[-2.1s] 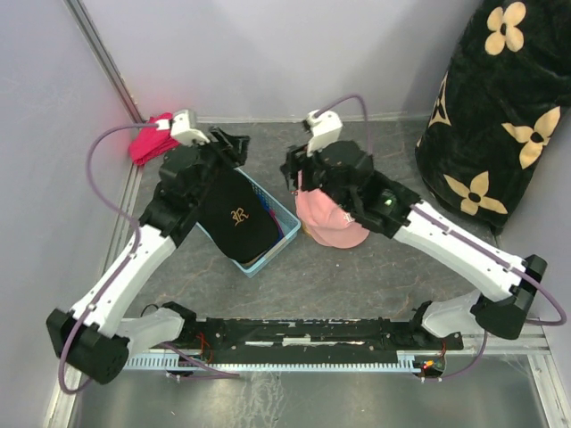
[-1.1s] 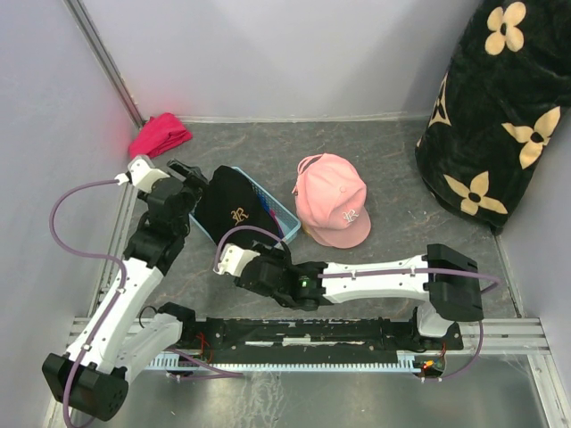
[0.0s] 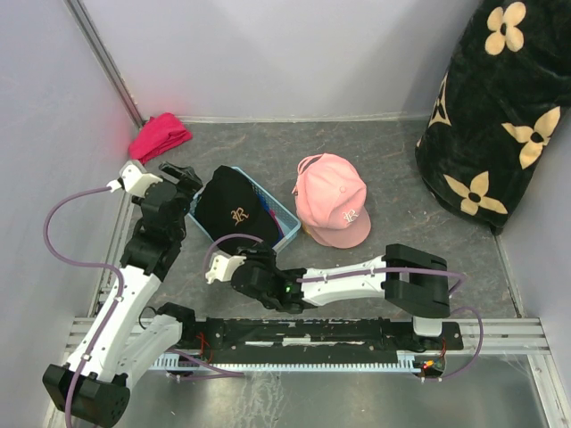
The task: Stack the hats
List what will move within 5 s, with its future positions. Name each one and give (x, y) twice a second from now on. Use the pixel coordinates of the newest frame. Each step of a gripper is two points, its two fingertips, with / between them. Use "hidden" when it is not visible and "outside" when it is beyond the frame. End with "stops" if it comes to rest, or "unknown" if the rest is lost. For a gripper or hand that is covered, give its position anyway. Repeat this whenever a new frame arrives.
black cap with gold R: (236, 214) (238, 203) (240, 192) (241, 182) (242, 169) (248, 147) (266, 126) (299, 110) (315, 108) (314, 121) (316, 123)
robot's left gripper: (171, 187)/(188, 168) (172, 187)/(188, 168) (171, 186)/(187, 167) (169, 185)/(185, 166) (168, 184)/(183, 164) (169, 184)/(185, 164) (180, 180)/(196, 161) (207, 163)/(223, 146) (254, 147)/(268, 139) (282, 135)/(299, 139) (272, 132)/(295, 136)
robot's right gripper: (254, 254)/(258, 243) (260, 241)/(260, 241) (257, 232)/(257, 232) (257, 205)/(257, 205) (254, 188)/(254, 188) (258, 166)/(258, 166) (284, 132)/(284, 132) (321, 124)/(321, 124) (344, 131)/(344, 131) (334, 144)/(334, 144) (339, 149)/(339, 149)

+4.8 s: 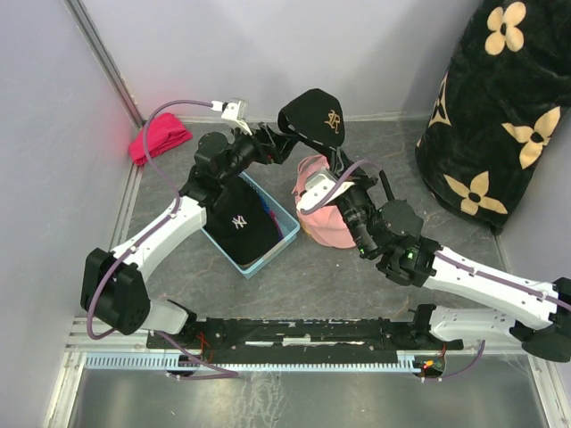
black cap with gold R: (314, 122) (318, 125) (321, 126) (323, 126) (333, 133) (339, 140) (339, 148) (340, 156) (338, 163) (334, 167) (335, 171)
robot's left gripper: (277, 133)/(297, 136) (273, 130)/(296, 135) (283, 126)/(301, 130) (297, 125)/(299, 125) (303, 133)/(304, 134) (299, 136)/(300, 137) (299, 143)/(300, 144) (295, 149)/(297, 150) (296, 155)/(298, 156) (293, 161)/(295, 163) (295, 167)/(297, 168)
robot's right gripper: (334, 147)/(334, 147) (339, 150)/(339, 150) (341, 151)/(341, 151) (343, 156)/(343, 156) (368, 165)/(368, 165) (383, 172)/(383, 172) (391, 182)/(391, 182) (388, 191)/(388, 191) (390, 207)/(390, 207) (394, 198)/(408, 193) (361, 147)/(395, 139)

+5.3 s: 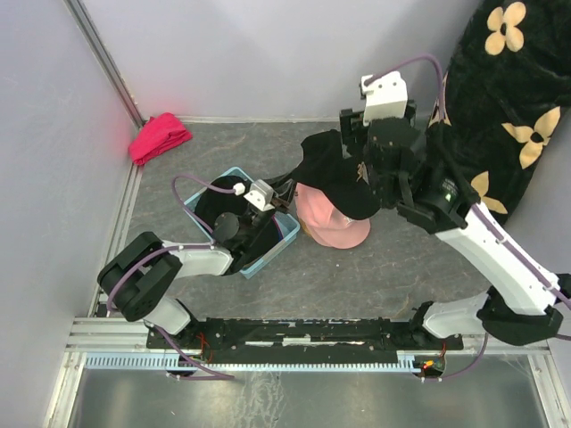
black cap with gold R: (336, 173) (339, 176) (340, 176) (341, 177) (341, 177) (342, 185) (343, 196) (342, 199) stops
robot's left gripper: (299, 169)/(301, 171) (301, 171)/(303, 173) (301, 171)/(304, 173) (301, 171)/(304, 174) (298, 169)/(303, 173) (293, 165)/(299, 169) (289, 164)/(296, 168) (278, 169)/(287, 172) (287, 176)/(297, 180) (293, 186)/(303, 189) (306, 152)/(318, 154)
robot's right gripper: (354, 124)/(389, 118) (331, 135)/(360, 130) (336, 138)/(356, 136) (339, 141)/(339, 141) (348, 140)/(348, 140) (350, 156)/(350, 156) (342, 174)/(342, 174) (338, 179)/(338, 179) (335, 182)/(343, 182) (336, 181)/(347, 180) (336, 178)/(348, 177)

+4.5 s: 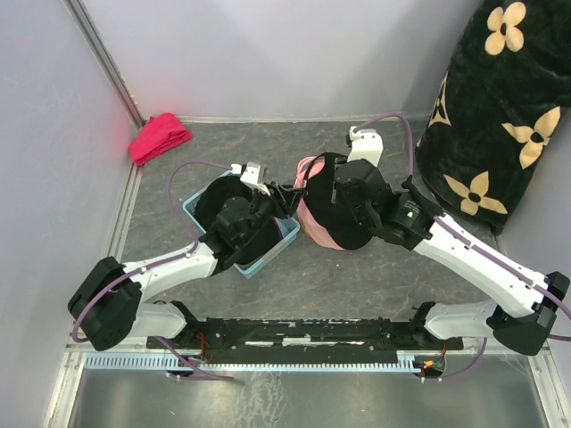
robot's left gripper: (293, 185)/(304, 188) (306, 153)/(319, 155) (307, 159)/(320, 163) (311, 158)/(323, 162) (317, 158)/(318, 158) (314, 156)/(314, 156) (310, 155)/(310, 155) stops
robot's right gripper: (336, 180)/(347, 180) (337, 178)/(349, 177) (342, 175)/(355, 174) (343, 175)/(355, 174) (346, 178)/(358, 177) (352, 180)/(366, 179) (358, 181)/(375, 181) (354, 173)/(369, 175) (353, 166)/(363, 169) (348, 172)/(359, 175) (351, 174)/(360, 177)

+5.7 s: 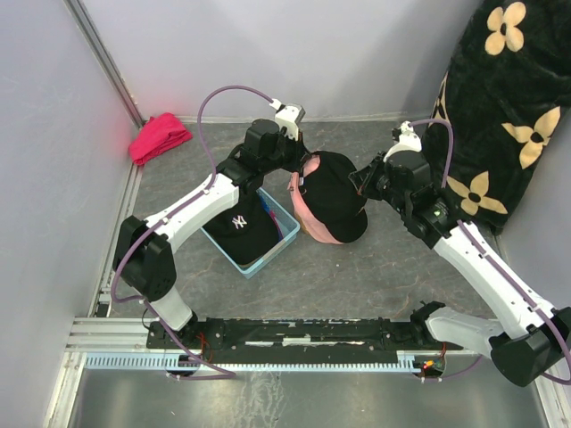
black cap with gold R: (334, 195) (335, 194) (335, 193) (333, 193) (331, 192) (328, 187) (325, 181) stops
pink cap: (327, 198) (327, 197) (326, 197) (325, 197) (324, 197) (320, 192) (317, 187) stops
robot's left gripper: (309, 154)/(309, 154) (309, 151)/(310, 151) (303, 149)/(303, 149) (300, 148)/(300, 148) (302, 153)/(302, 153) (298, 151)/(298, 151) (288, 146)/(289, 147) (275, 141)/(284, 143) (268, 139)/(278, 140) (266, 149)/(276, 151) (279, 158)/(289, 159)
robot's right gripper: (354, 176)/(354, 176) (355, 173)/(355, 173) (347, 176)/(347, 176) (346, 176)/(346, 176) (344, 178)/(344, 178) (343, 178)/(353, 179) (340, 163)/(355, 164) (329, 157)/(346, 156) (323, 150)/(340, 148) stops

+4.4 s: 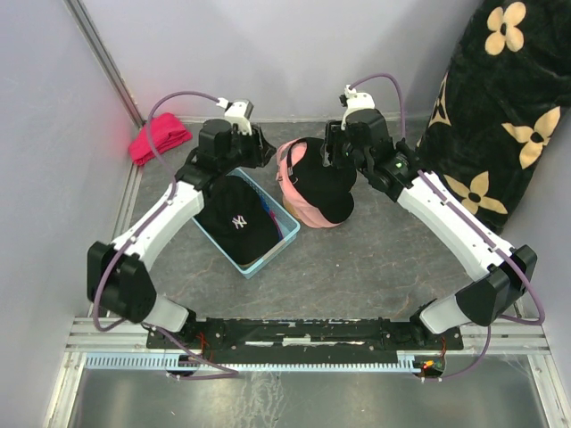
robot's left gripper: (266, 148)/(276, 149) (277, 156)/(287, 157) (283, 154)/(294, 155) (286, 157)/(291, 158) (277, 158)/(283, 158) (274, 155)/(281, 156) (273, 155)/(280, 156) (274, 155)/(280, 155) (273, 154)/(279, 154) stops
robot's right gripper: (324, 149)/(341, 148) (323, 149)/(340, 147) (324, 148)/(341, 147) (328, 152)/(345, 151) (330, 153)/(347, 152) (331, 150)/(348, 149) (320, 148)/(336, 147) (318, 147)/(334, 147) (318, 145)/(334, 145) (323, 144)/(339, 145) (333, 139)/(349, 140)

